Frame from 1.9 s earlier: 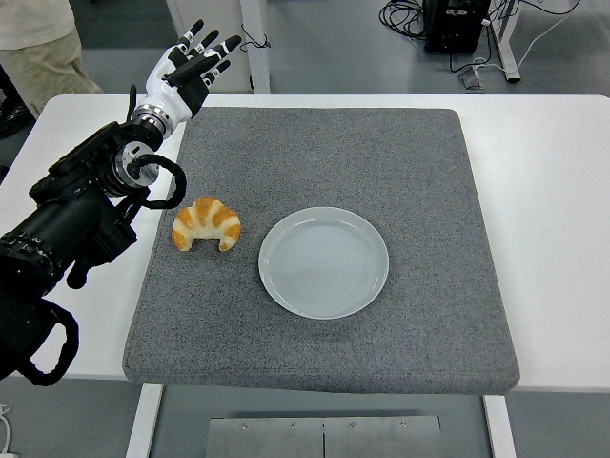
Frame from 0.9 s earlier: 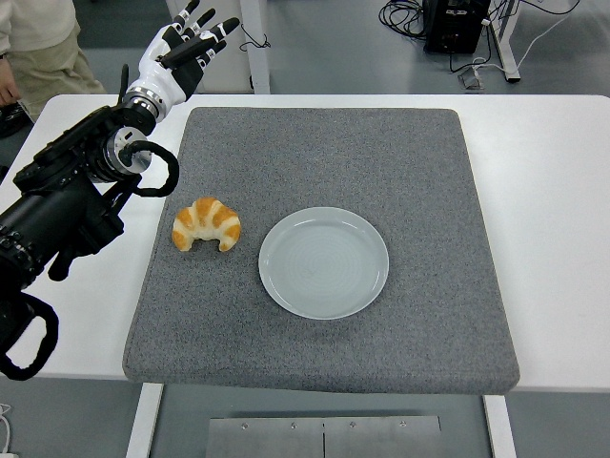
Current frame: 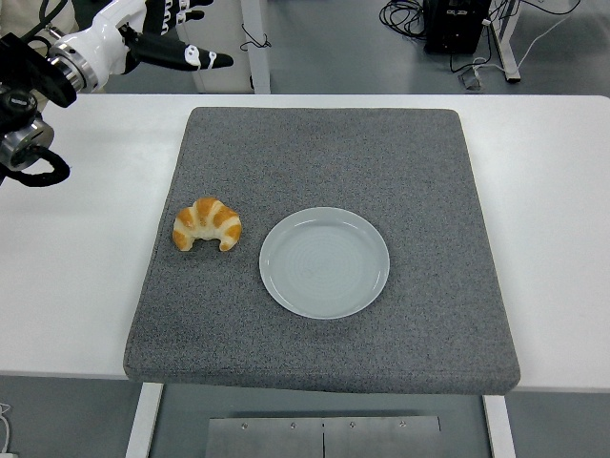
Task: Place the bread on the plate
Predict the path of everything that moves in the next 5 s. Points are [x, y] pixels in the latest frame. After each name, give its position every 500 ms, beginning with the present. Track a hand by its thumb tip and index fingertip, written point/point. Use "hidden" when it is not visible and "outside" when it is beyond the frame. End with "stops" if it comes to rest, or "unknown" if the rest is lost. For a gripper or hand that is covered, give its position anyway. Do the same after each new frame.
croissant: [206, 222] [206, 222] [206, 222] [206, 222] [206, 222] [207, 221] [209, 215] [209, 170] [206, 110] [204, 52] [236, 30]
white and black robot hand: [232, 61]/[214, 0] [212, 146]/[230, 44] [200, 214]/[238, 130] [200, 235]/[234, 154] [204, 246]/[236, 169] [214, 242]/[237, 167] [214, 235]/[234, 191] [212, 190]/[233, 155] [210, 131]/[232, 95] [209, 76]/[234, 36] [239, 56]/[269, 15]

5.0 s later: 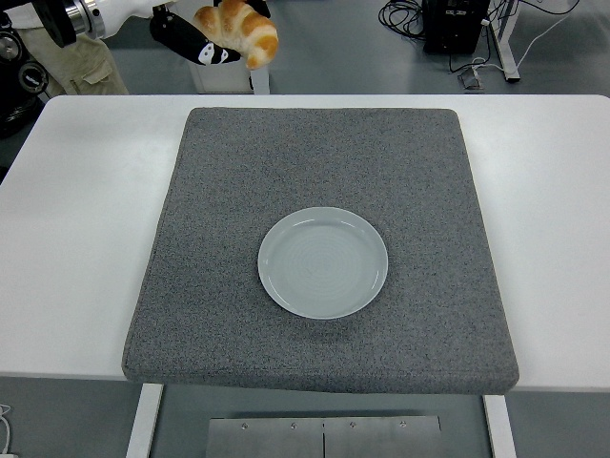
croissant: [236, 30] [328, 67] [393, 120] [392, 167] [366, 209] [340, 238] [329, 251] [327, 257] [323, 255] stops
white and black robot hand: [239, 56]/[269, 15] [327, 91]/[364, 54] [388, 142]/[430, 111] [386, 186]/[428, 163] [360, 225]/[398, 206] [334, 253]/[370, 235] [324, 265]/[359, 248] [324, 270]/[357, 253] [317, 272]/[375, 226] [324, 241]/[393, 170] [329, 152]/[386, 45]

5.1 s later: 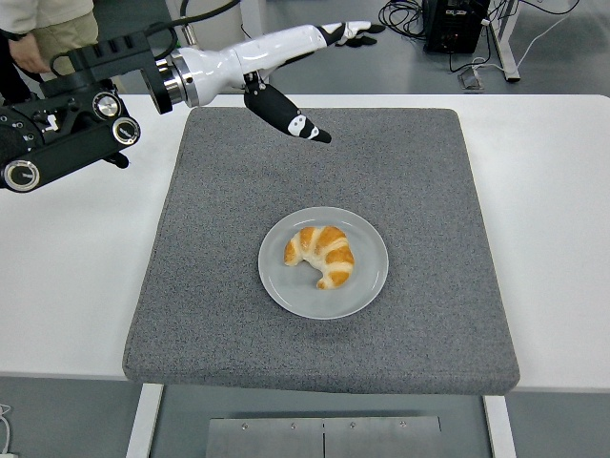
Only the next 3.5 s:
white and black robot hand: [330, 139]/[384, 28] [302, 71]/[304, 0] [246, 11]/[220, 0] [250, 0]/[207, 0] [258, 8]/[213, 0] [242, 9]/[199, 1] [247, 30]/[207, 14] [235, 39]/[195, 25]

